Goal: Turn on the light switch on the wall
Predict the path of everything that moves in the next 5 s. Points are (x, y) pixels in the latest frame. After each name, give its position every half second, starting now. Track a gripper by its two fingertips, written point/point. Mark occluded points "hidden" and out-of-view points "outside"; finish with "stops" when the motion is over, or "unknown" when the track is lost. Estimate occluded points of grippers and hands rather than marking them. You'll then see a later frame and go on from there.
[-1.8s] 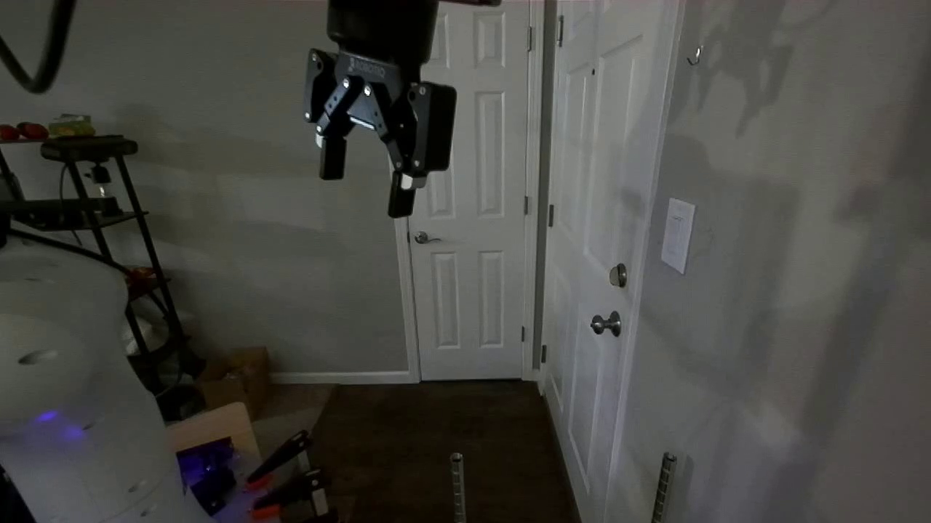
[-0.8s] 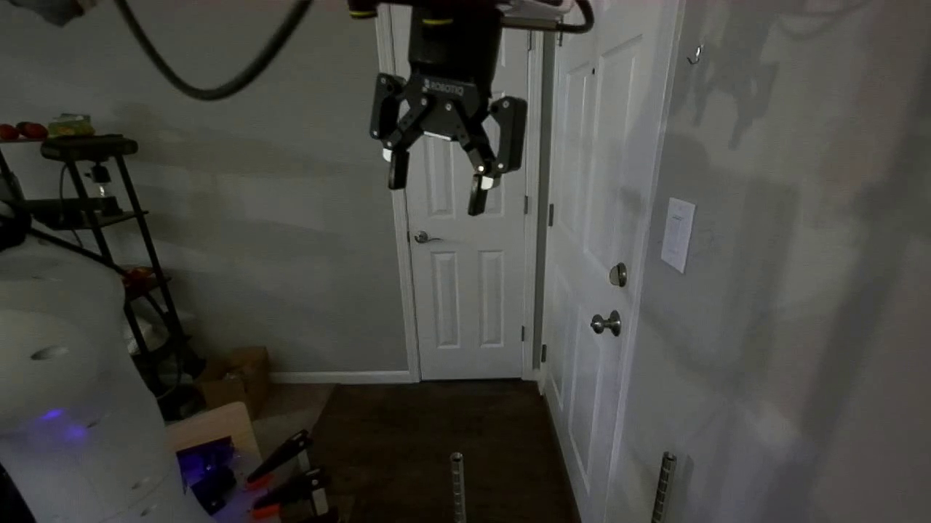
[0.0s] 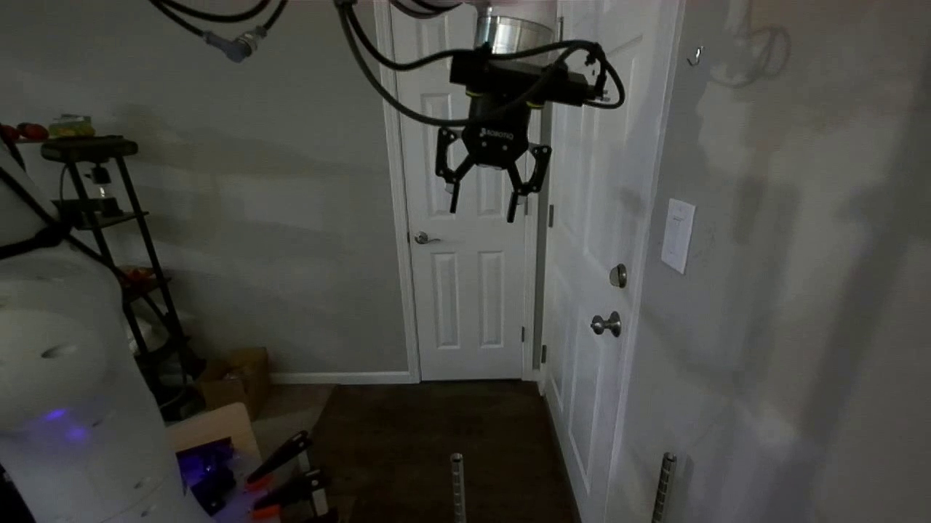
gripper: (509, 221)/(456, 212) (522, 238)/(501, 235) (545, 239)/(543, 238) (556, 238)/(554, 238) (569, 237)/(568, 237) (573, 238)/(571, 238) (574, 238)/(571, 238) (578, 238)/(577, 238) (593, 246)/(592, 245) (610, 249)/(609, 249) (628, 248)/(627, 249)

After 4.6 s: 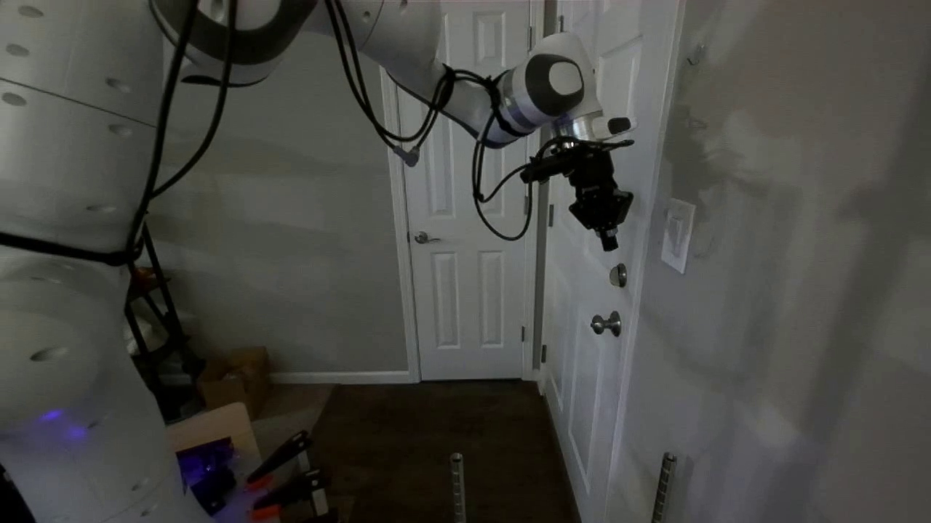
gripper: (613, 250)/(612, 250) (631, 247)/(630, 248) (651, 238)/(650, 238) (666, 223)/(665, 224) (669, 223)/(668, 223) (669, 222)/(668, 223) (668, 227)/(667, 227) (670, 228)/(669, 228) (672, 230)/(672, 230) (663, 223)/(662, 224) (653, 223)/(652, 223)

